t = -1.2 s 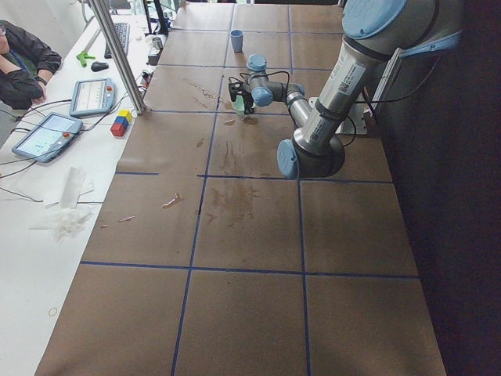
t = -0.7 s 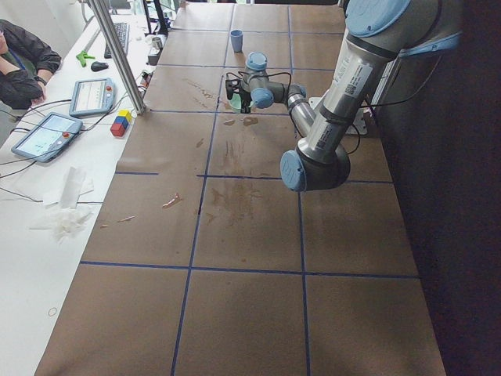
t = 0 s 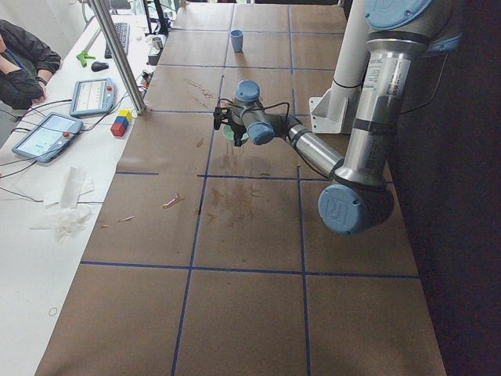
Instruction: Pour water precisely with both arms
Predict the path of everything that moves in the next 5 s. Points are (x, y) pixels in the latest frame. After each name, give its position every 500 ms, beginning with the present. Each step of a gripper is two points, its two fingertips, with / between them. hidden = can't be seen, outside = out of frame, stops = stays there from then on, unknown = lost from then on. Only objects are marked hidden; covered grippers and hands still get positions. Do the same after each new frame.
light green bowl: (236, 135) (230, 181) hidden hidden hidden hidden hidden hidden hidden (233, 209) (233, 209)
robot's left gripper: (236, 145)/(236, 145) (231, 189)/(231, 188) (231, 215)/(231, 215) (231, 223)/(231, 222) (230, 229)/(231, 216) (224, 234)/(229, 212) (211, 238)/(220, 215) (212, 259)/(222, 232) (226, 279)/(233, 250) (236, 289)/(241, 259) (238, 289)/(243, 260)

